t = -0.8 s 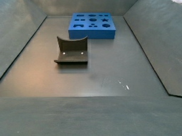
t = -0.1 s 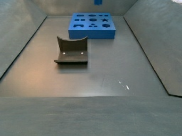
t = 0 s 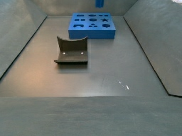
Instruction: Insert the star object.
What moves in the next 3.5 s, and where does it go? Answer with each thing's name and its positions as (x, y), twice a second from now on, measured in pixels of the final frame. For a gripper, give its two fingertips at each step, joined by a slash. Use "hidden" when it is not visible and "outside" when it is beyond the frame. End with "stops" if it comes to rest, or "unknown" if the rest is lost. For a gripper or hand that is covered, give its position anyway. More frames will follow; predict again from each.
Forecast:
blue star peg: (100, 3) (102, 7) (104, 11) (105, 11) (106, 11) (107, 12) (108, 15) (108, 17)
blue board with shaped holes: (92, 26) (92, 26) (92, 26) (92, 26) (92, 26) (94, 26) (95, 26) (96, 26)
robot gripper: outside (98, 1)/(108, 1) (100, 8)/(109, 8) (101, 8)/(110, 7) (102, 8)/(111, 8) (103, 11)/(112, 10) (104, 14)/(112, 13) (104, 17)/(113, 15)

